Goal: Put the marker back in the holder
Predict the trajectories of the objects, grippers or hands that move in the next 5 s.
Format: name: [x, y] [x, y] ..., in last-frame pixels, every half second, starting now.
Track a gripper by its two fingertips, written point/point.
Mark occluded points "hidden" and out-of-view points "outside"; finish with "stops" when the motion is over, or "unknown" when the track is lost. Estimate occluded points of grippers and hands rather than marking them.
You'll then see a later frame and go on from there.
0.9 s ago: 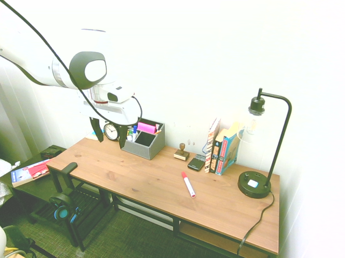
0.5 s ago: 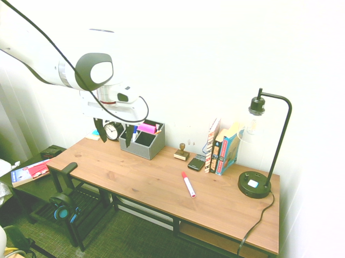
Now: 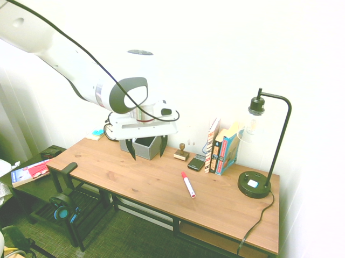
red-capped white marker: [188, 184] [188, 184] [188, 184] [188, 184] [186, 185] [176, 160] [142, 136] [128, 130] [132, 132] [137, 136] [141, 139]
robot gripper: [135, 160]/[161, 157] [162, 183]/[185, 177] [176, 197]/[195, 192] [181, 196]/[194, 193] [185, 197]/[191, 195] [174, 171]/[179, 171] [133, 143]/[138, 143] [118, 133]/[122, 135] [121, 133]/[124, 135] [127, 134]/[130, 137] [132, 137]/[135, 140]

